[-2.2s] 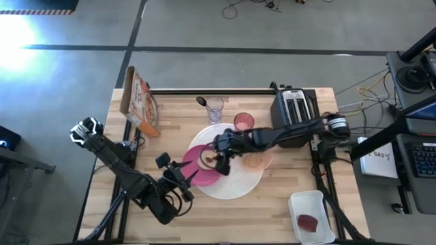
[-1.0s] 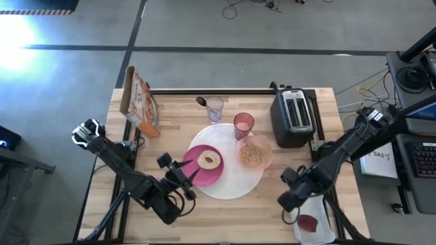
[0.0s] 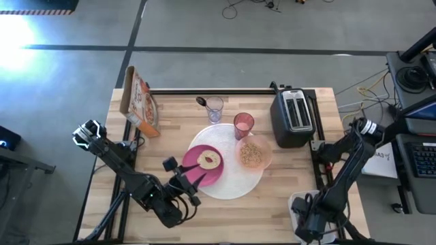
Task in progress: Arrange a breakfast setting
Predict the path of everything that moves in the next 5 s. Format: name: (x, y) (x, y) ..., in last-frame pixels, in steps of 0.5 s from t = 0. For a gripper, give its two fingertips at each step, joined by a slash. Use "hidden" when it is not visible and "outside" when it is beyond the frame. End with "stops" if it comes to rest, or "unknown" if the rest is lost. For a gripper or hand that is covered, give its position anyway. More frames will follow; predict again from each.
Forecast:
dark red apple: hidden hidden hidden hidden (305, 213) (280, 187) (255, 162) (235, 140) (232, 133) (229, 132) (226, 136)
robot's right gripper: (309, 238)/(313, 228) (308, 232)/(310, 222) (308, 230)/(309, 221) (315, 233)/(315, 225) (314, 223)/(313, 216) (272, 185)/(273, 176) (242, 161)/(246, 154) (232, 144)/(237, 139) (229, 136)/(234, 132) (225, 134)/(231, 130) (221, 139)/(226, 135)

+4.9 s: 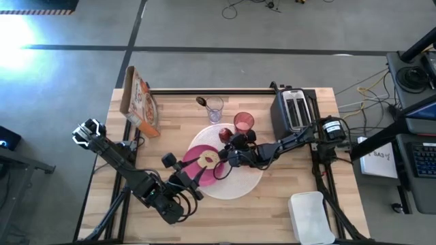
dark red apple: (226, 135) (223, 138) (221, 139) stops
robot's left gripper: (201, 157)/(206, 165) (201, 157)/(206, 165) (201, 157)/(206, 165) (201, 157)/(206, 165) (201, 157)/(207, 165) (197, 140)/(203, 146) (194, 119)/(200, 125) (203, 110)/(209, 115) (194, 113)/(200, 117) (194, 101)/(200, 104) (194, 100)/(200, 102)
robot's right gripper: (222, 139)/(227, 135) (219, 141)/(224, 137) (217, 142)/(224, 137) (209, 147)/(215, 140) (214, 150)/(219, 142) (233, 140)/(238, 131) (238, 134)/(243, 125) (241, 136)/(245, 127) (245, 137)/(249, 128) stops

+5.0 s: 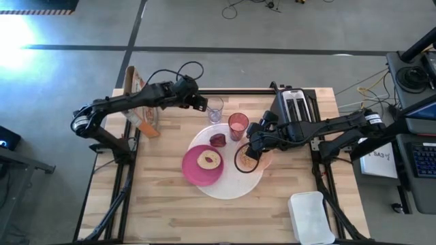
clear plastic cup: (215, 110) (215, 110) (212, 104) stops
dark metal spoon: (206, 106) (206, 106) hidden hidden (208, 98) (209, 95) (210, 99) (211, 102) stops
robot's left gripper: (194, 100)/(200, 102) (199, 102)/(203, 103) (203, 103)/(204, 103) (207, 101)/(207, 101) (207, 97)/(207, 97) (210, 92)/(210, 92) (209, 83)/(209, 83) (207, 86)/(207, 86) (207, 96)/(208, 97) (206, 99)/(210, 105) (208, 96)/(213, 101)

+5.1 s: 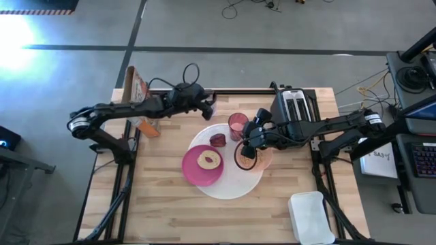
dark metal spoon: (212, 103) (212, 101) (212, 101) (212, 99) (214, 93) (216, 92) (212, 101) (208, 116) (213, 125) (222, 130) (225, 135)
robot's left gripper: (210, 96)/(214, 101) (213, 94)/(218, 98) (213, 94)/(215, 96) (214, 95)/(214, 95) (219, 89)/(219, 89) (221, 85)/(221, 85) (215, 99)/(215, 99) (208, 112)/(208, 112) (210, 122)/(210, 122) (218, 123)/(218, 123) (225, 133)/(225, 133)
robot's right gripper: (238, 134)/(242, 124) (238, 134)/(242, 124) (238, 134)/(242, 124) (238, 134)/(242, 124) (238, 134)/(242, 124) (238, 134)/(242, 124) (236, 133)/(240, 124) (235, 132)/(240, 123) (237, 133)/(243, 125) (235, 145)/(239, 136) (236, 147)/(240, 138)

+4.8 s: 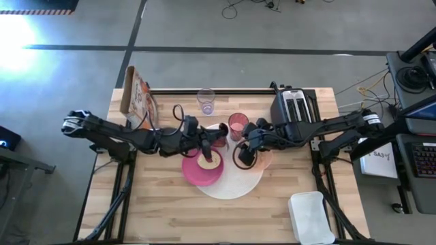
robot's left gripper: (224, 130)/(224, 130) (225, 133)/(225, 133) (224, 133)/(224, 133) (224, 132)/(224, 132) (223, 132)/(223, 132) (224, 128)/(224, 128) (223, 126)/(223, 126) (224, 127)/(224, 127) (222, 131)/(222, 131) (219, 135)/(220, 137) (220, 141)/(220, 142)
robot's right gripper: (235, 145)/(240, 137) (234, 155)/(237, 146) (233, 160)/(235, 152) (233, 148)/(234, 139) (231, 141)/(232, 131) (224, 140)/(223, 130) (223, 137)/(223, 132) (223, 135)/(223, 134) (226, 135)/(226, 135) (228, 134)/(228, 134) (227, 138)/(227, 138)

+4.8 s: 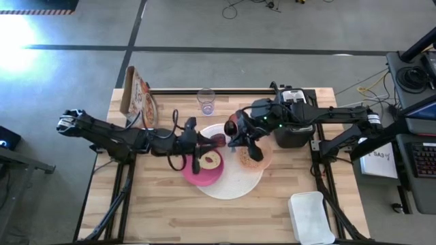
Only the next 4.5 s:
dark metal spoon: (232, 134) (231, 122) (230, 111) (228, 111) (225, 111) (223, 111) (221, 111) (218, 110) (217, 107) (216, 105)
robot's left gripper: (220, 143)/(220, 145) (221, 128)/(222, 130) (219, 111)/(221, 113) (215, 104)/(222, 111) (216, 103)/(223, 110) (220, 104)/(224, 108) (222, 107)/(222, 107) (220, 107)/(221, 107) (218, 104)/(218, 104) (218, 99)/(218, 99)
robot's right gripper: (229, 143)/(229, 143) (225, 116)/(225, 116) (222, 104)/(222, 104) (220, 103)/(220, 103) (215, 102)/(215, 102) (214, 105)/(214, 105) (214, 106)/(214, 106) (219, 108)/(220, 106) (220, 113)/(223, 105) (222, 107)/(225, 101)

